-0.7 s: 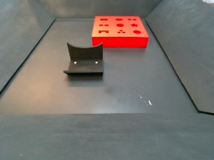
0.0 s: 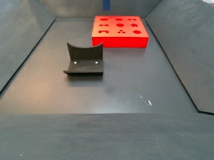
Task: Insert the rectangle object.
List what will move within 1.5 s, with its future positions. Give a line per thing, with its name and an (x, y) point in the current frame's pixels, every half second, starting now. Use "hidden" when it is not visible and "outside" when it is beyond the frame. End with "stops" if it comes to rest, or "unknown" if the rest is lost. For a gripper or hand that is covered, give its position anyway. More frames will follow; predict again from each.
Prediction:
blue rectangular peg: (106, 5) (103, 8) (104, 10) (104, 10)

